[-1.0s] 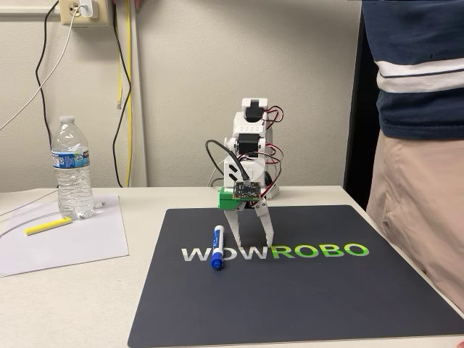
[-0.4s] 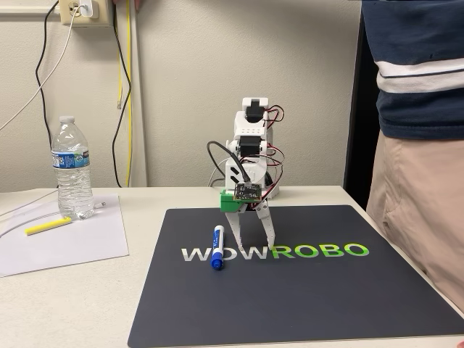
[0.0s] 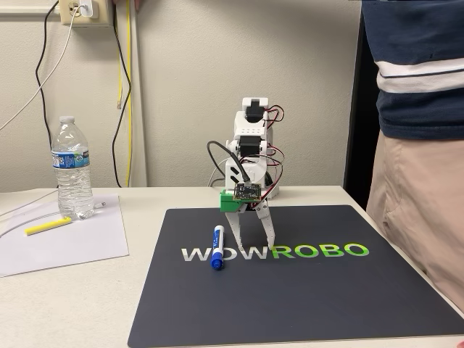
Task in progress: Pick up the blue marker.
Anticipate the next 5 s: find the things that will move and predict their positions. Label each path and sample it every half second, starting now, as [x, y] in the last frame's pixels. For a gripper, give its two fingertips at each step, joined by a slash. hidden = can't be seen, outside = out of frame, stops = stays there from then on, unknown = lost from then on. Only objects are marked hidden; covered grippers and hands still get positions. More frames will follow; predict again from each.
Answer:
blue marker: [218, 247] [218, 247] [218, 247] [218, 247] [218, 247] [218, 247] [218, 247] [215, 247] [207, 247] [201, 247] [203, 240]
white robot gripper: [241, 250]/[271, 249] [241, 233]/[272, 233] [232, 206]/[264, 207] [197, 202]/[229, 206] [184, 206]/[217, 210] [184, 223]/[230, 221] [186, 245]/[236, 241] [190, 249]/[225, 250] [197, 249]/[215, 251] [196, 249]/[208, 251] [199, 241]/[212, 244]

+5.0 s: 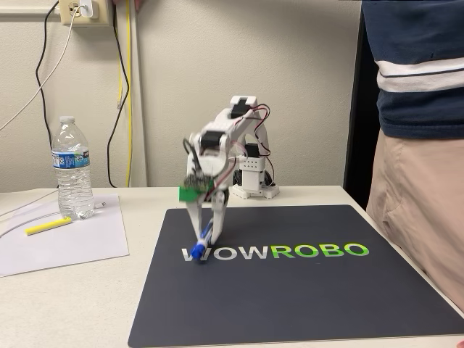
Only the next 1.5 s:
blue marker: [203, 240] [243, 169] [262, 115] [265, 116]
white robot gripper: [199, 241]/[212, 244] [239, 173]/[249, 174] [263, 118]/[266, 112] [266, 120]/[268, 112]

